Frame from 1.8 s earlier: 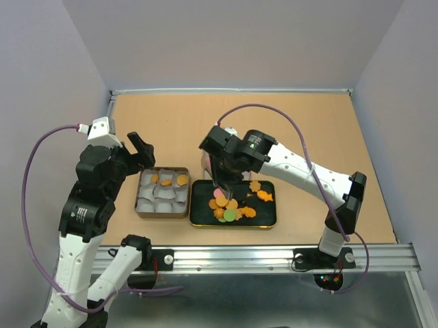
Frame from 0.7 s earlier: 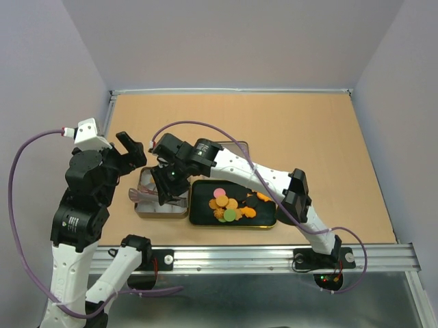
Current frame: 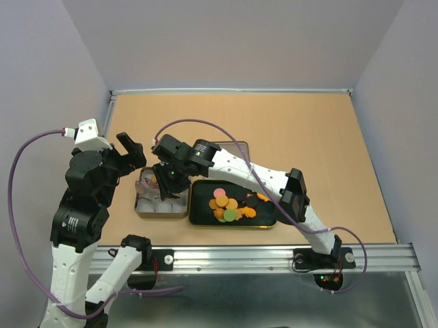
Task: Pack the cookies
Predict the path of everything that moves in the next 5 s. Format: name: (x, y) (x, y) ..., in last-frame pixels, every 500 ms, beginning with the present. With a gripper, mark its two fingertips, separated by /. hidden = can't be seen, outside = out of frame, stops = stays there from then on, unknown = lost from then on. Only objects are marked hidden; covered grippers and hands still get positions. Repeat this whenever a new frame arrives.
metal tongs: (161, 193) (161, 193) (171, 188) (205, 194) (230, 203) (231, 205) (225, 204) (214, 196) (191, 193) (179, 194) (176, 195)
orange round cookie: (222, 201) (222, 201) (222, 201) (222, 201) (222, 201) (221, 201) (216, 197) (202, 189) (176, 190) (165, 192) (163, 193)
robot's left gripper: (113, 152)/(141, 144) (113, 152)/(141, 144) (113, 152)/(141, 145) (118, 150)/(146, 143) (126, 151)/(152, 145) (126, 151)/(153, 145) (127, 152)/(153, 146) (127, 151)/(153, 145) (126, 150)/(152, 144) stops
robot's right gripper: (162, 200)/(170, 197) (161, 200)/(171, 196) (167, 196)/(178, 192) (210, 197)/(221, 194) (231, 206)/(242, 203) (230, 211)/(241, 208) (228, 214)/(239, 210) (221, 204)/(230, 201) (192, 194)/(200, 191) (177, 202)/(185, 199) (177, 204)/(184, 200)

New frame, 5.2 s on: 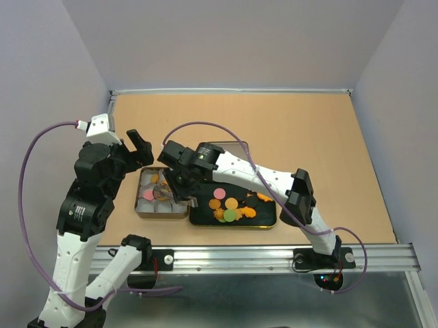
metal tongs: (175, 195) (176, 190) (175, 189) (195, 183) (226, 197) (228, 203) (227, 204) (226, 203) (214, 191) (196, 186) (190, 198)
pink round cookie: (219, 193) (219, 193) (219, 193) (219, 193) (219, 193) (219, 193) hidden (216, 193) (202, 179) (183, 176) (176, 190)
robot's right gripper: (177, 201)/(184, 198) (176, 196)/(185, 193) (175, 197)/(186, 192) (189, 186)/(202, 181) (228, 204)/(241, 201) (229, 207)/(242, 204) (223, 207)/(236, 203) (223, 208)/(234, 205) (221, 203)/(230, 201) (196, 187)/(204, 185) (190, 204)/(198, 200)

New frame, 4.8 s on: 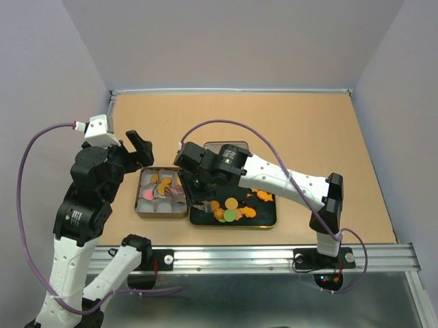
metal tongs: (188, 198) (192, 197) (192, 196) (207, 194) (237, 195) (257, 207) (250, 207) (246, 209) (245, 215) (245, 217) (239, 212)
robot's left gripper: (124, 148)/(151, 142) (123, 147)/(150, 142) (123, 148)/(150, 142) (128, 149)/(155, 146) (131, 152)/(158, 147) (137, 157)/(162, 150) (135, 161)/(159, 154) (137, 164)/(162, 158) (136, 165)/(161, 159) (133, 168)/(158, 162) (134, 169)/(158, 163)
robot's right gripper: (189, 202)/(197, 199) (193, 203)/(201, 200) (192, 203)/(204, 199) (203, 198)/(216, 195) (240, 202)/(254, 200) (255, 210)/(269, 209) (243, 211)/(255, 209) (243, 210)/(255, 209) (241, 216)/(254, 214) (245, 217)/(251, 216) (232, 205)/(238, 204)

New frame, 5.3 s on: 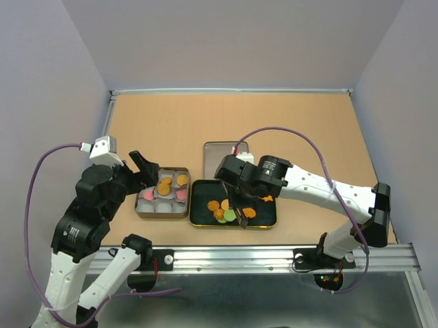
metal tongs: (234, 206) (245, 201) (252, 198) (250, 192) (249, 190) (245, 195) (224, 182) (176, 207) (161, 210) stops
black round cookie: hidden hidden (240, 188) hidden hidden hidden (214, 171) (158, 203) (141, 206) (142, 204) (148, 203)
robot's left gripper: (133, 171)/(158, 164) (135, 172)/(160, 165) (135, 171)/(160, 165) (134, 171)/(159, 165) (131, 175)/(156, 169) (130, 176)/(155, 169) (123, 172)/(149, 165) (117, 170)/(145, 163) stops
robot's right gripper: (232, 205)/(239, 205) (245, 207)/(255, 207) (247, 203)/(259, 202) (243, 198)/(255, 197) (242, 198)/(254, 197) (242, 200)/(252, 199) (222, 184)/(232, 183) (176, 216)/(184, 212) (162, 218)/(170, 214) (161, 217)/(169, 213) (159, 216)/(171, 210)

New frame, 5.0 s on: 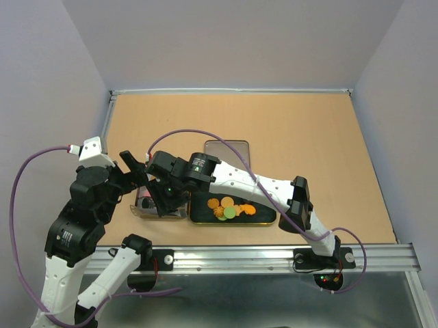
metal tongs: (158, 208) (169, 203) (215, 193) (251, 199) (253, 205) (253, 209) (249, 208) (230, 194) (194, 199) (174, 210) (173, 209)
black round cookie: (248, 197) (248, 197) (248, 197) hidden hidden hidden hidden (217, 179) (181, 192) (161, 204) (162, 205)
robot's left gripper: (117, 172)/(144, 164) (116, 170)/(143, 162) (119, 166)/(146, 158) (128, 161)/(154, 154) (127, 163)/(154, 157) (125, 167)/(151, 161) (125, 169)/(151, 163) (124, 169)/(150, 163) (122, 169)/(149, 163) stops
robot's right gripper: (160, 216)/(171, 210) (166, 210)/(177, 204) (219, 197)/(232, 193) (250, 201)/(264, 200) (251, 210)/(265, 209) (251, 216)/(265, 215) (252, 216)/(262, 215) (231, 198)/(240, 197) (188, 206)/(196, 204) (175, 218)/(184, 215) (171, 218)/(185, 212)

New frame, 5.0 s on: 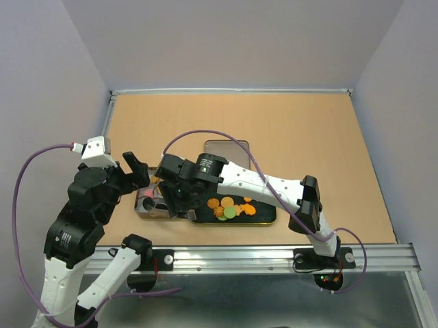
metal tongs: (173, 209) (172, 206) (217, 206) (246, 205) (252, 204) (248, 204) (250, 210) (226, 191) (198, 202) (192, 203) (191, 208)
orange fish-shaped cookie: (248, 195) (248, 195) hidden hidden hidden hidden hidden (211, 176) (186, 196) (178, 196) (178, 202)
robot's left gripper: (119, 170)/(147, 164) (121, 168)/(149, 163) (125, 164)/(152, 159) (129, 164)/(155, 159) (129, 164)/(155, 160) (129, 165)/(155, 160) stops
robot's right gripper: (171, 218)/(185, 212) (174, 210)/(188, 204) (218, 204)/(233, 201) (244, 208)/(259, 207) (253, 208)/(265, 208) (248, 209)/(259, 209) (250, 213)/(258, 213) (228, 195)/(236, 195) (201, 205)/(209, 204) (191, 207)/(199, 205) (191, 214)/(198, 211)

